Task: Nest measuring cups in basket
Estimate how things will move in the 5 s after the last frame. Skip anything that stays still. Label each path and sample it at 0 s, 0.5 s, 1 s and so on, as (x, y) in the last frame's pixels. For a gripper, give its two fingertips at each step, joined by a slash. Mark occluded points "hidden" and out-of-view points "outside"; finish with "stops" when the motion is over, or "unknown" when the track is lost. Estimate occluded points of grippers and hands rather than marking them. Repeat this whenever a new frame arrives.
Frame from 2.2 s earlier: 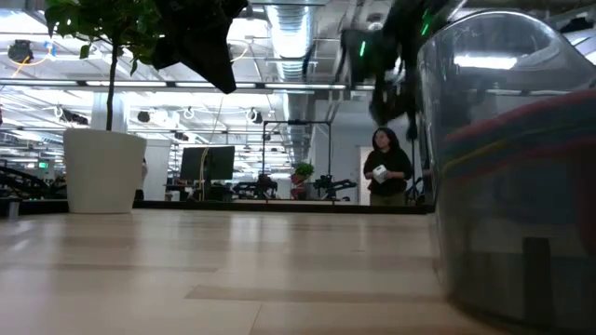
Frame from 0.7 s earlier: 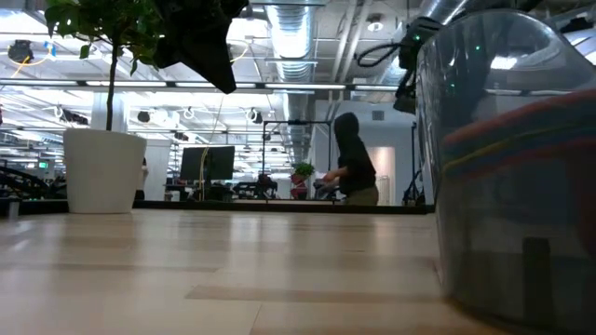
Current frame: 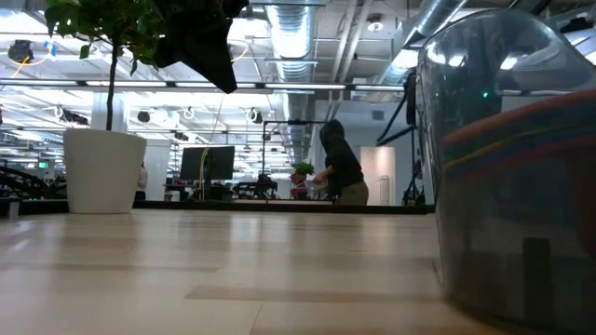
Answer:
clear plastic basket: (545, 177) (545, 177) (545, 177) (545, 177) (545, 177) (545, 177) (545, 177) (545, 177) (542, 176) (534, 173) (527, 175)
purple measuring cup: hidden hidden (479, 218) (476, 218) (469, 219) stops
robot's left gripper: (231, 92)/(232, 91) (231, 92)/(232, 91) (231, 92)/(232, 91) (231, 92)/(231, 91) (230, 92)/(231, 92) (230, 92)/(231, 92) (235, 88)/(236, 87) (309, 141)/(310, 141) (380, 152)/(381, 151) (400, 119)/(401, 117) (375, 133)/(376, 132)
robot's right gripper: (463, 218)/(469, 217) (424, 226)/(430, 226) (429, 219)/(435, 219) (460, 219)/(461, 218) (488, 231)/(489, 231) (498, 161)/(499, 161) outside outside outside outside outside

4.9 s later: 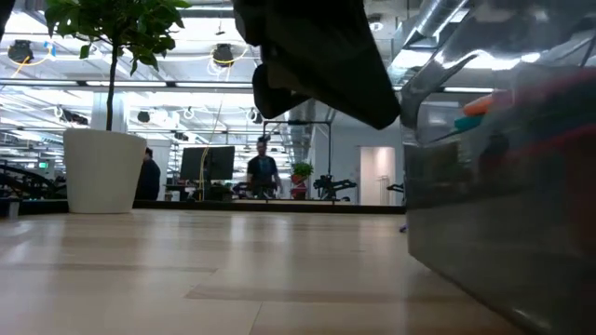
clear plastic basket: (529, 175) (522, 174) (517, 173) stops
purple measuring cup: (466, 220) hidden hidden hidden hidden hidden hidden hidden hidden (447, 219) (445, 216)
robot's left gripper: (392, 118)/(394, 116) (359, 144)/(360, 143) (263, 121)/(263, 121) (192, 131)/(192, 131) (126, 143)/(126, 143) (148, 144)/(148, 144) (162, 140)/(161, 139) (163, 139)/(163, 139) (164, 139)/(164, 139) (167, 137)/(168, 137) (168, 137)/(168, 137)
robot's right gripper: outside outside outside (537, 156)/(539, 155) (476, 162)/(477, 162) (513, 205)/(516, 205) (492, 205)/(501, 204) (494, 206)/(507, 203) (513, 249)/(522, 240) (490, 233)/(494, 231) (481, 217)/(482, 217)

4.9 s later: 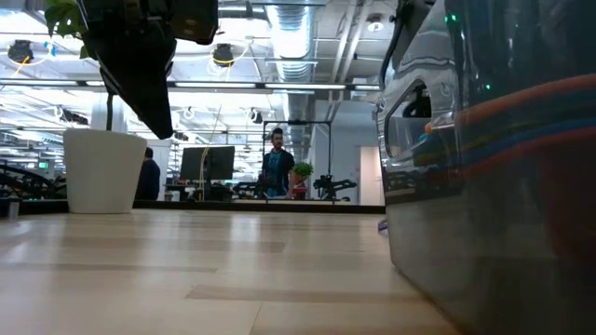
purple measuring cup: (445, 216) hidden hidden hidden hidden hidden hidden hidden (549, 61) (552, 74) (554, 88)
robot's left gripper: (168, 137)/(168, 137) (181, 132)/(181, 131) (180, 133)/(180, 132) (175, 137)/(175, 136) (176, 136)/(176, 136) (179, 136)/(179, 135) stops
robot's right gripper: (486, 225)/(487, 224) (467, 155)/(467, 155) outside outside outside outside outside outside outside outside outside

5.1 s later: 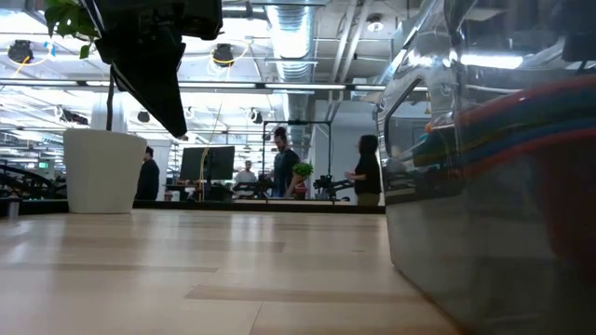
purple measuring cup: (554, 91) (549, 107) (545, 119) stops

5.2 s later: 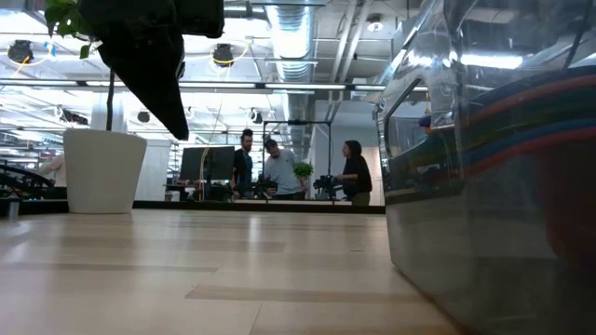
clear plastic basket: (515, 173) (515, 173) (515, 173) (515, 173) (515, 173) (515, 173) (515, 173) (515, 173) (531, 173) (539, 178) (540, 179)
robot's left gripper: (184, 138)/(184, 138) (229, 95)/(228, 94) (233, 133)/(232, 132) (258, 164)/(257, 164) (305, 135)/(305, 135) (307, 128)/(307, 127) (333, 95)/(333, 93) (348, 70)/(348, 67) (407, 124)/(408, 122) (430, 112)/(432, 110) (433, 108)/(434, 105)
robot's right gripper: outside outside outside outside outside outside (591, 131)/(580, 136) (594, 137)/(581, 143) outside/(581, 143) (567, 158)/(555, 161) outside

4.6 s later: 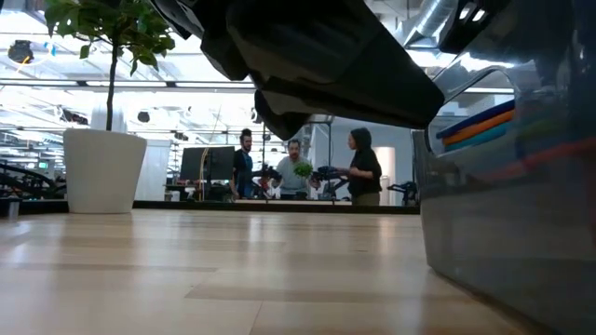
robot's left gripper: (431, 111)/(433, 108) (428, 112)/(429, 110) (191, 30)/(190, 28) outside outside outside (162, 2)/(160, 0) (156, 53)/(155, 52) (146, 47)/(145, 46) (138, 50)/(137, 49) (146, 66)/(146, 65)
robot's right gripper: (560, 162)/(547, 165) outside outside outside outside outside outside (556, 2)/(545, 10) (537, 30)/(529, 37) (520, 41)/(512, 47) (488, 55)/(483, 60)

